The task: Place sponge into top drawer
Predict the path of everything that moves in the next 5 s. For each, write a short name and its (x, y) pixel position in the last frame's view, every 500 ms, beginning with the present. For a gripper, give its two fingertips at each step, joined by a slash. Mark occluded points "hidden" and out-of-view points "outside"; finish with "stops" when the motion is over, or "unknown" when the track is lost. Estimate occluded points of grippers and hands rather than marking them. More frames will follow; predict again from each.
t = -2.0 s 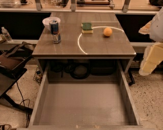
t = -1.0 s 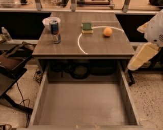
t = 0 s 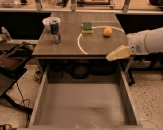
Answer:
robot gripper: (107, 58)/(127, 36) (107, 55)/(128, 33) (101, 50)/(124, 30) (87, 40)/(108, 24) (77, 32)/(97, 17) (74, 28)/(92, 13) (76, 27)/(94, 15) (80, 30)/(96, 18) (79, 32)/(95, 20) (80, 31)/(90, 24) (80, 31)/(88, 25)

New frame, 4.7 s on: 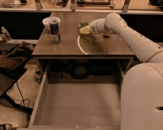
green and yellow sponge: (85, 28) (84, 28) (87, 24) (91, 18) (102, 19) (114, 27) (124, 43) (131, 56) (135, 65) (123, 75) (104, 90)
robot gripper: (80, 31)/(88, 25) (80, 31)/(88, 25) (83, 27)/(91, 21) (87, 21)/(95, 15) (98, 22)/(106, 15) (111, 31)/(119, 22) (122, 48)/(128, 38) (130, 63)/(136, 51) (134, 73)/(140, 60) (122, 84)/(127, 70) (103, 101)/(107, 85)

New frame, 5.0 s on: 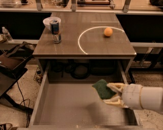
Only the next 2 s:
green and yellow sponge: (104, 90) (94, 95) (89, 96) (87, 96) (87, 97)
robot gripper: (103, 101)/(107, 85) (93, 104)/(96, 89) (89, 105)/(90, 91) (87, 104)/(89, 91) (87, 105)/(89, 91)

